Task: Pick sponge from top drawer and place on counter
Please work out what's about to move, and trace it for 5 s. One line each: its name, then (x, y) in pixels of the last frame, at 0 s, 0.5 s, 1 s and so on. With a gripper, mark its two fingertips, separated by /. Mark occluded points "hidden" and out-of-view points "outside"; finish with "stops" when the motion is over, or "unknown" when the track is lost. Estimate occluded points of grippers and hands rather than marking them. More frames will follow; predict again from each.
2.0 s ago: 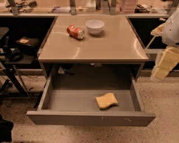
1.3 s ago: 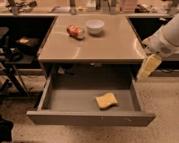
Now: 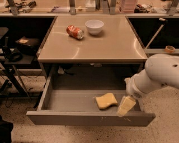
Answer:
yellow sponge: (107, 101) (107, 101) (107, 101) (107, 101) (107, 101) (107, 101) (107, 100) (107, 99) (107, 98) (107, 97) (99, 88)
robot gripper: (120, 115)/(125, 80) (111, 110)/(116, 77) (102, 104)/(107, 74) (98, 102)/(103, 73) (105, 106)/(110, 77) (106, 109)/(111, 81) (105, 109)/(109, 85) (103, 108)/(106, 89) (103, 106)/(105, 91) (103, 105)/(104, 92) (95, 96)/(96, 83)

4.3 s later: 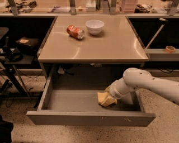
yellow sponge: (107, 98) (103, 92) (91, 71) (84, 46) (86, 40) (90, 46) (101, 58) (103, 54) (106, 49) (108, 44) (115, 44)
robot gripper: (103, 105)/(105, 92) (98, 100)/(100, 87) (86, 79)/(88, 65) (78, 56)/(81, 40) (79, 50)/(83, 34) (83, 55)/(87, 40) (95, 65)/(98, 53) (97, 60)/(100, 48) (99, 55)/(103, 43) (102, 50)/(105, 38) (109, 49)/(112, 38)

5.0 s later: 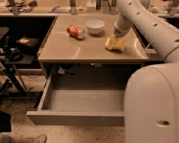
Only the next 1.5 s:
yellow sponge: (115, 44) (117, 45) (117, 45) (119, 43)
robot gripper: (109, 49)/(112, 38) (110, 50)/(113, 38) (110, 50)/(114, 38) (112, 48)/(115, 35)

